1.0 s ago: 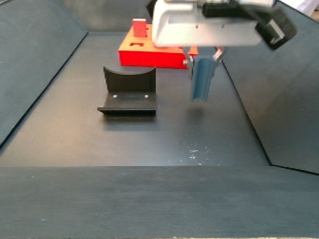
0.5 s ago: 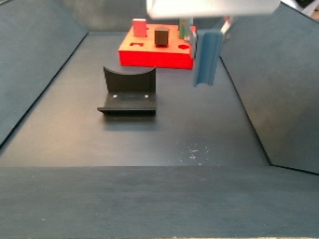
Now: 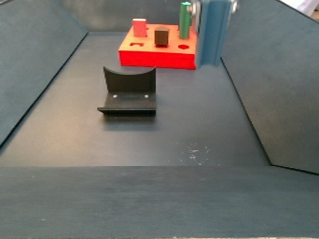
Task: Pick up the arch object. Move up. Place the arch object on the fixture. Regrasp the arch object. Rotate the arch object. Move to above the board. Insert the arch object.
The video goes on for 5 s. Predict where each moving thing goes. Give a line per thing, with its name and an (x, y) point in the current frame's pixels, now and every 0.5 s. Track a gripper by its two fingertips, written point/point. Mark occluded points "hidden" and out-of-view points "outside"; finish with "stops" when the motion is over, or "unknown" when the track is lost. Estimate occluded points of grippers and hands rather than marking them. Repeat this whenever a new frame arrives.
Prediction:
blue arch block: (213, 31) hidden hidden hidden hidden hidden hidden hidden (145, 2) (137, 10) (133, 23)
gripper: (198, 30)/(220, 29) outside outside outside outside outside outside outside outside (132, 6)/(145, 7) (124, 23)/(137, 23)

